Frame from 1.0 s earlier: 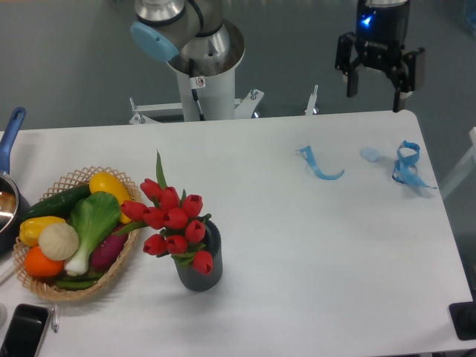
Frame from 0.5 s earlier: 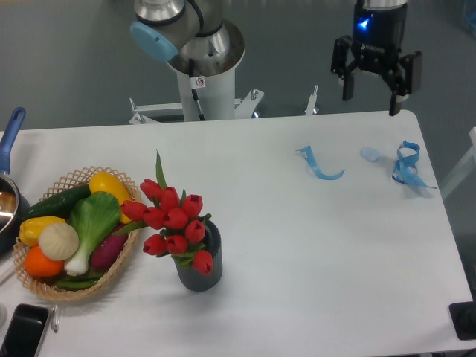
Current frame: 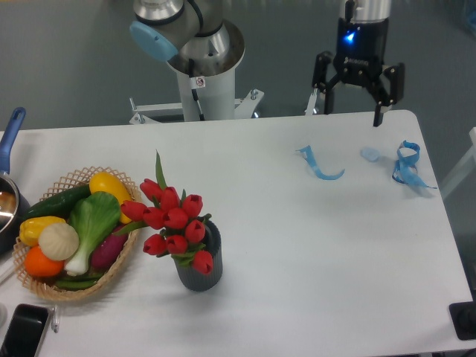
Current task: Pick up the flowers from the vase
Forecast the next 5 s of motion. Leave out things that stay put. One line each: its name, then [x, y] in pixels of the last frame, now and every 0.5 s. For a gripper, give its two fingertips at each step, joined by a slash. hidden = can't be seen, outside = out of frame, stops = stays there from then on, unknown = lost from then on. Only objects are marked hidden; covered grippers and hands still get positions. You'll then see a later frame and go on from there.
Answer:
gripper: [375, 123]/[329, 112] [330, 149]/[285, 135] [287, 192]/[246, 169] [265, 231]/[226, 204] [234, 234]/[198, 204] [218, 243]/[185, 211] [212, 246]/[180, 214] [213, 250]/[180, 217] [203, 248]/[174, 217] [193, 244]/[178, 228] [199, 239]/[182, 222]

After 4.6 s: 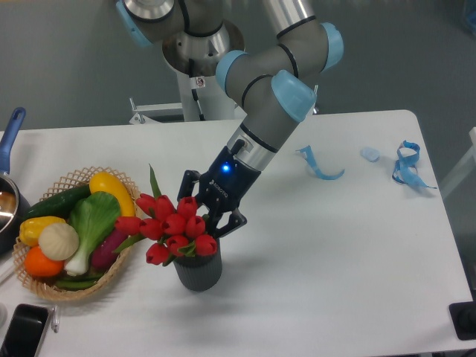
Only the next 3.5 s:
red tulip bouquet: [170, 226] [172, 219] [174, 211] [173, 204] [176, 190] [165, 173] [153, 153] [144, 135]
gripper: [193, 244]/[178, 228] [199, 237]/[183, 221] [198, 232]/[180, 216] [197, 228]/[178, 211] [203, 218]/[182, 201] [190, 203]/[168, 186] [178, 186]/[155, 169] [175, 165]/[149, 147]

